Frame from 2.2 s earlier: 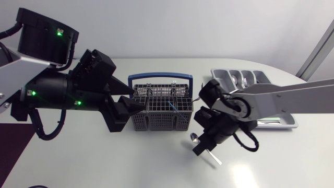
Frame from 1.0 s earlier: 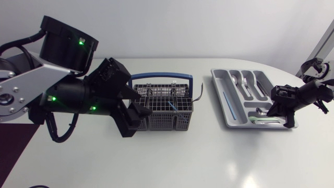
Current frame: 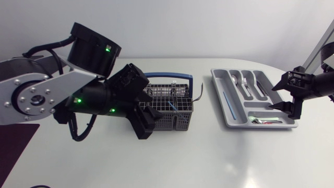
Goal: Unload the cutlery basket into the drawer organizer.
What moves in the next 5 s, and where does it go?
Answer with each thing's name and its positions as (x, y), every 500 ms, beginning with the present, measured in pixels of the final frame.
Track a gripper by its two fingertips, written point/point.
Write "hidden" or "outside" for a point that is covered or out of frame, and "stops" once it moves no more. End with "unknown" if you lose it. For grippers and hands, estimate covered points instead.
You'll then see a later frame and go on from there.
blue chopstick: (178, 112) (178, 112) (178, 112) (178, 112) (178, 112) (179, 112) (179, 112) (179, 107) (179, 102) (178, 97) (193, 114)
robot's left gripper: (151, 104)/(165, 126) (159, 97)/(172, 118) (159, 99)/(170, 118) (164, 104)/(173, 122) (169, 103)/(176, 116) (172, 107)/(175, 113) (173, 107)/(175, 109) (169, 98)/(170, 101) (159, 86)/(160, 89) (167, 84)/(168, 87) (183, 101)/(185, 104)
robot's right gripper: (268, 109)/(271, 92) (239, 126)/(246, 104) (214, 145)/(223, 121) (202, 144)/(212, 121) (199, 145)/(208, 123) (199, 145)/(208, 123) (199, 146)/(208, 123) (199, 145)/(208, 122) (198, 140)/(209, 117) (196, 132)/(208, 109) (185, 125)/(195, 107)

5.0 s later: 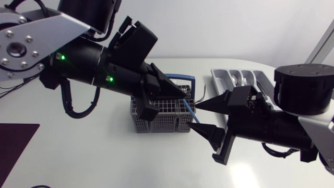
blue chopstick: (193, 114) (193, 114) (198, 118) (234, 104) (239, 91) (231, 98) (227, 105) stops
robot's left gripper: (183, 101)/(185, 104) (182, 97)/(184, 100) (180, 93)/(182, 96) (170, 56)/(173, 58) (163, 73)/(180, 95) (162, 88)/(176, 112) (163, 92)/(176, 117) (191, 86)/(210, 105) (194, 83)/(214, 99) (196, 87)/(212, 99) (203, 95)/(210, 100)
robot's right gripper: (185, 125)/(195, 107) (187, 121)/(190, 115) (193, 125)/(193, 124) (234, 111)/(235, 111) (240, 95)/(240, 95) (227, 103)/(228, 103) (224, 101)/(232, 100) (227, 102)/(239, 101) (231, 107)/(243, 106) stops

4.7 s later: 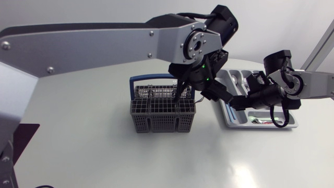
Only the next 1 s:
gray cutlery basket with blue handle: (163, 106) (165, 101) (163, 99)
metal fork: (197, 101) (198, 100) (196, 94)
robot's left gripper: (199, 91)/(212, 101) (205, 97)/(209, 100) (201, 94)/(204, 96)

